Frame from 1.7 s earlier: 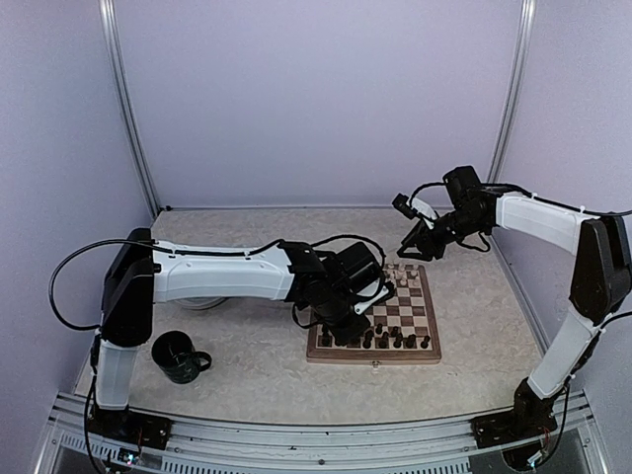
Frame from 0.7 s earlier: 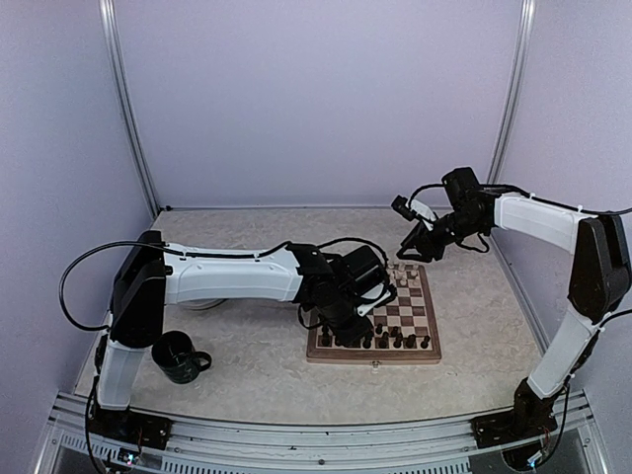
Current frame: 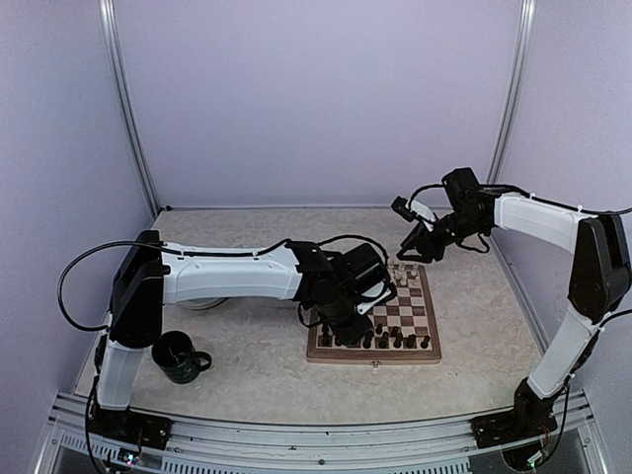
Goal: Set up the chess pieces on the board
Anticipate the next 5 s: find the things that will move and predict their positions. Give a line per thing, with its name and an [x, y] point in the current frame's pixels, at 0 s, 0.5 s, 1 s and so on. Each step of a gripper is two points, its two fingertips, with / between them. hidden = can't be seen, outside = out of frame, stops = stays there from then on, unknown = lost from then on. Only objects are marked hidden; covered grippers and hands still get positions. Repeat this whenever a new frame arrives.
dark chess pawn: hidden hidden [321, 304] [321, 304] [321, 306] [345, 311] [356, 321] [364, 326] [366, 328] stops
robot's left gripper: [352, 328]/[360, 338] [327, 259]/[340, 267] [317, 289]/[330, 296] [316, 292]/[326, 298] [319, 303]/[323, 305] [360, 309]/[363, 311] [367, 319]/[369, 321] [366, 325]/[369, 327] [367, 327]/[369, 329] [369, 328]/[372, 331] [370, 327]/[374, 332]
robot's right gripper: [399, 256]/[403, 247] [382, 273]/[384, 264] [373, 289]/[375, 280] [375, 292]/[377, 282] [377, 293]/[378, 283] [387, 284]/[390, 274] [394, 275]/[397, 266] stops

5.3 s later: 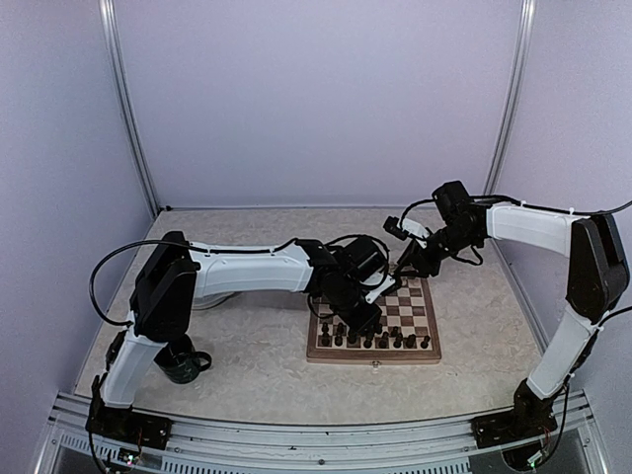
dark chess pawn: hidden [357, 307] [357, 307] [353, 309] [351, 310] [350, 310] [350, 310] [349, 309] stops
dark chess pawn: hidden [353, 310] [353, 310] [344, 310] [343, 311] [345, 311] [347, 310] [345, 308] [342, 306] stops
robot's left gripper: [369, 325]/[375, 332] [345, 276]/[354, 281] [322, 286]/[332, 290] [313, 301]/[324, 304] [317, 289]/[327, 291] [317, 296]/[327, 297] [324, 295]/[333, 295] [327, 305]/[336, 304] [334, 307]/[342, 305] [340, 306]/[343, 305] [334, 304]/[336, 304]
robot's right gripper: [397, 273]/[401, 264] [392, 275]/[395, 266] [366, 314]/[366, 302] [362, 318]/[363, 307] [356, 318]/[357, 306] [347, 315]/[349, 305] [346, 313]/[348, 305] [348, 310]/[350, 302] [346, 307]/[348, 299] [347, 308]/[349, 301] [350, 311]/[352, 301]

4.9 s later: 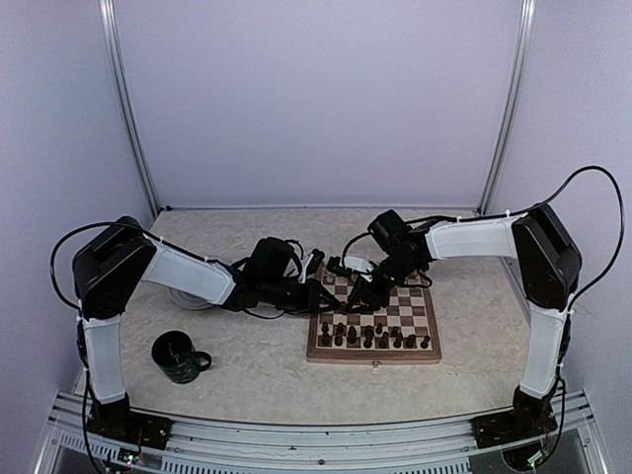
dark chess pawn: [346, 310] [343, 312] [344, 313] [344, 317] [345, 320] stops
dark chess pawn: [340, 306] [340, 293] [345, 282] [339, 279] [334, 277] [331, 276] [335, 278] [339, 280] stops
robot's left gripper: [335, 306]/[338, 306] [330, 294]/[332, 294] [340, 280]/[343, 281] [328, 309]/[332, 311] [319, 301]/[322, 302] [332, 277]/[334, 277] [337, 278]/[339, 278] [340, 284]/[342, 283] [343, 283]/[345, 282] stops
robot's right gripper: [349, 311]/[352, 301] [352, 311]/[355, 301] [381, 278]/[385, 267] [379, 281]/[383, 270] [377, 286]/[379, 275] [357, 293]/[357, 276] [351, 291]/[351, 274] [351, 294]/[351, 276] [341, 286]/[341, 266] [346, 290]/[346, 270] [346, 282]/[346, 276]

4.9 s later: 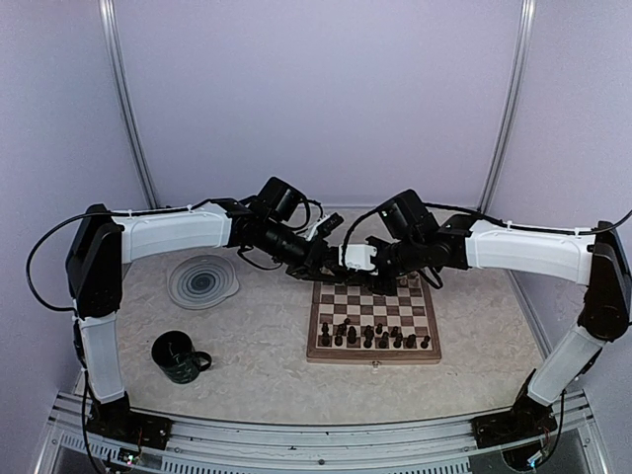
dark chess pawn: [342, 277] [342, 273] [348, 262] [351, 258] [345, 260] [333, 273] [322, 300] stops
robot's left gripper: [343, 280]/[344, 279] [335, 273]/[341, 272] [344, 249]/[350, 248] [348, 255]/[354, 254] [350, 256]/[352, 255] [322, 277]/[325, 278] [321, 297]/[324, 299] [320, 302]/[327, 305] [316, 292]/[328, 298] [294, 267]/[307, 269] [293, 269]/[306, 271]
robot's right gripper: [346, 285]/[346, 275] [346, 277]/[347, 271] [348, 272]/[349, 267] [351, 264]/[352, 259] [352, 268]/[354, 255] [375, 275]/[378, 260] [374, 290]/[376, 276] [370, 296]/[371, 283] [359, 304]/[356, 292] [351, 320]/[346, 308] [351, 327]/[345, 316]

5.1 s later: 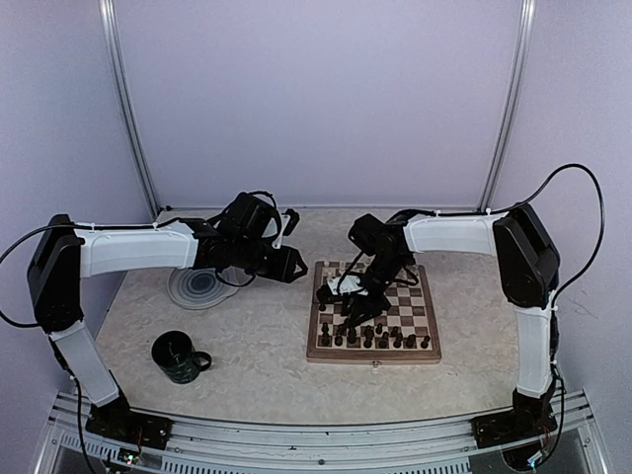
dark chess pawn: [346, 323] [346, 323] [349, 322] [352, 317] [355, 310] [357, 303] hidden hidden hidden [420, 297] [420, 297]
dark chess pawn: [340, 329] [340, 329] [342, 329] [346, 324] [350, 317] stops
robot's left gripper: [292, 269]/[306, 271] [292, 269]/[305, 271] [293, 269]/[306, 271] [292, 269]/[305, 271] [291, 280]/[304, 282] [298, 285]/[309, 285] [294, 276]/[306, 277] [292, 275]/[304, 276] [291, 272]/[304, 273] [295, 275]/[306, 276] [345, 288]/[356, 296]
robot's right gripper: [350, 328]/[344, 316] [350, 328]/[346, 321] [352, 327]/[350, 322] [359, 323]/[357, 319] [360, 311]/[359, 307] [365, 300]/[364, 296] [410, 282]/[409, 278] [431, 291]/[430, 286] [428, 299]/[426, 290] [426, 300]/[423, 286] [431, 264]/[437, 247]

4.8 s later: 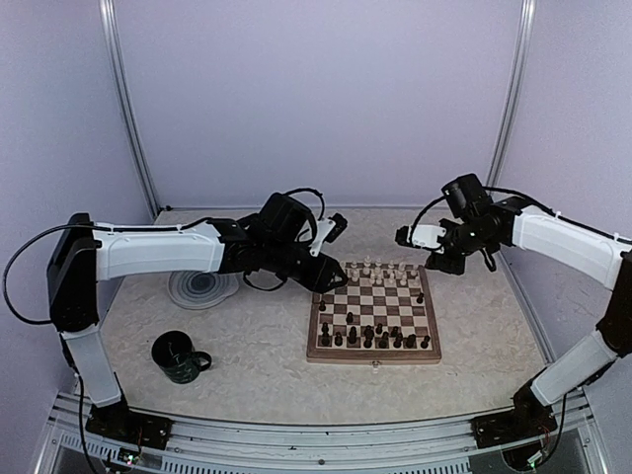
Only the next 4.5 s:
dark chess pawn: [350, 318] [350, 318] [350, 318] [347, 317] [341, 320] [342, 323] [342, 326] stops
robot's left gripper: [334, 276]/[346, 282] [341, 299]/[352, 308] [347, 306]/[356, 313] [345, 314]/[350, 317] [341, 319]/[344, 321] [343, 322]/[346, 325] [342, 324]/[344, 326] [340, 325]/[344, 328] [337, 318]/[345, 324] [323, 245]/[335, 252]
robot's right gripper: [426, 268]/[429, 250] [423, 263]/[431, 246] [421, 263]/[428, 246] [420, 266]/[427, 249] [419, 268]/[426, 252] [418, 269]/[425, 253] [418, 270]/[425, 254] [418, 270]/[425, 254] [417, 271]/[425, 254] [414, 288]/[418, 277]

